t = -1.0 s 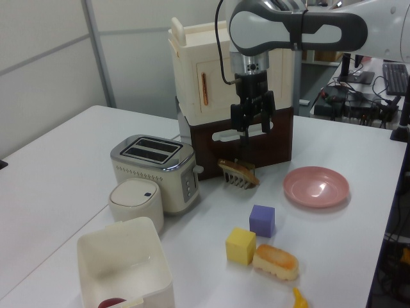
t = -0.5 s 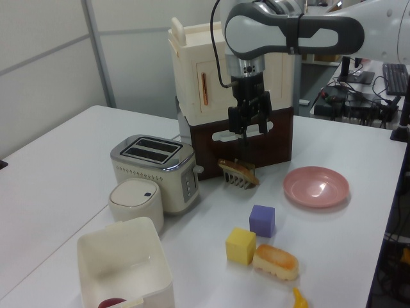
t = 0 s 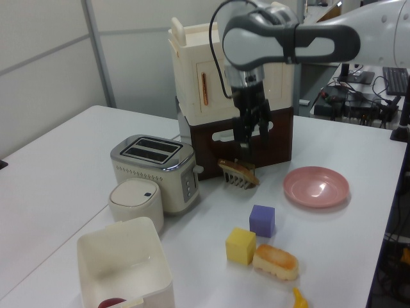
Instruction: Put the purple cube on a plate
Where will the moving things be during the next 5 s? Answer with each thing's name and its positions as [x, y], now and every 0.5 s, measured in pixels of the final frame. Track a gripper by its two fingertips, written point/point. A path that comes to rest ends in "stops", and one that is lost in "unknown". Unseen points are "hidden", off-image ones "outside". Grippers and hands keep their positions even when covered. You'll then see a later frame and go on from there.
purple cube: [262, 221] [262, 221] [262, 221] [261, 221] [258, 222] [258, 223] [263, 222] [272, 208] [299, 170] [310, 178] [309, 188]
gripper: [265, 142]/[250, 156] [265, 175]/[256, 194] [269, 186]/[261, 206] [275, 198]/[268, 218] [271, 207]/[264, 227] [267, 211]/[261, 232] [264, 215]/[257, 236] [265, 213]/[260, 227] [293, 167]/[288, 177] [310, 171]/[304, 180] [307, 157]/[299, 171]

